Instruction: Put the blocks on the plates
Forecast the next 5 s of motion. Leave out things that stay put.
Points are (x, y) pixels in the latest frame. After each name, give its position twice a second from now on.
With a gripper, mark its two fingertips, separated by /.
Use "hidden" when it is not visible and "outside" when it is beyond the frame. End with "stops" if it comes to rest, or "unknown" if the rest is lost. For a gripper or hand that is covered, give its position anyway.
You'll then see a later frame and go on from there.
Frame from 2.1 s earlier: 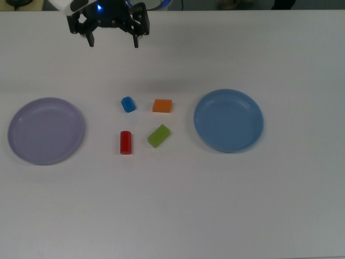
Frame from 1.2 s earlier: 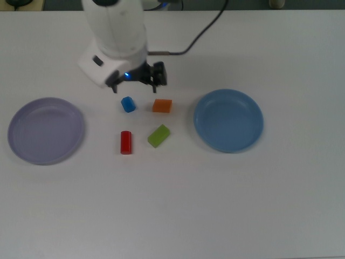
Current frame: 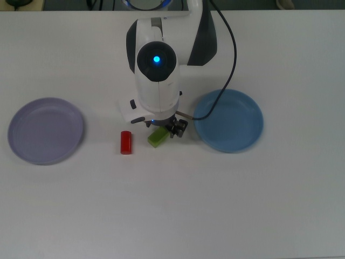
green rectangular block: (158, 136) (159, 136) (167, 132) (204, 115) (223, 113) (214, 115) stops
gripper: (151, 125)/(172, 135) (155, 131)/(167, 138) (157, 131)/(167, 135) (202, 110)/(213, 111) (218, 110)/(229, 110) (203, 109)/(234, 107) (156, 105)/(187, 100) (145, 101)/(174, 100) (146, 102)/(166, 101) (146, 102)/(164, 101) (146, 101)/(162, 101)

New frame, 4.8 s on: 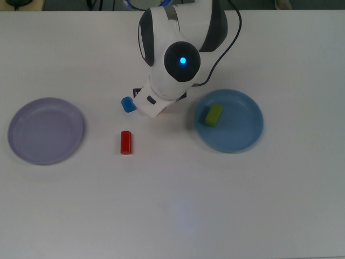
orange rectangular block: hidden hidden (183, 104) (224, 116) (225, 128) stops
red cylinder block: (126, 142) (126, 142) (126, 142) (126, 142) (126, 142) (126, 142) (126, 142) (125, 143) (119, 143) (61, 140) (35, 144)
gripper: (147, 101)/(163, 101) (146, 102)/(162, 101) (175, 98)/(191, 96) (221, 113)/(236, 110) (217, 122)/(242, 118) (155, 128)/(188, 131) (119, 130)/(149, 137) (117, 139)/(134, 143) (117, 140)/(128, 143) (49, 126)/(61, 130) (27, 140)/(39, 144)

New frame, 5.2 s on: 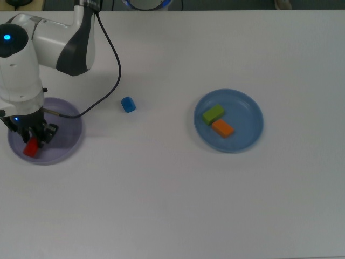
red cylinder block: (32, 146) (39, 140) stops
gripper: (28, 140)/(41, 145) (27, 130)/(57, 140) (69, 102)/(101, 105) (100, 104)/(129, 99) (106, 105)/(135, 99) (116, 105)/(133, 101) (117, 105)/(131, 102) (71, 96)/(88, 95) (97, 103)/(129, 98) (109, 106)/(131, 101) (116, 106)/(130, 103)

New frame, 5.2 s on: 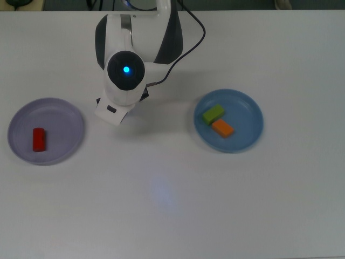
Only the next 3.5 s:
small blue block: hidden (82, 104) (64, 117) (69, 123) stops
gripper: (117, 106)/(128, 103) (77, 102)/(90, 101) (61, 121)/(74, 120) (53, 120)/(82, 118) (96, 77)/(132, 76) (125, 49)/(164, 49) (121, 27)/(162, 27) (114, 17)/(156, 19)

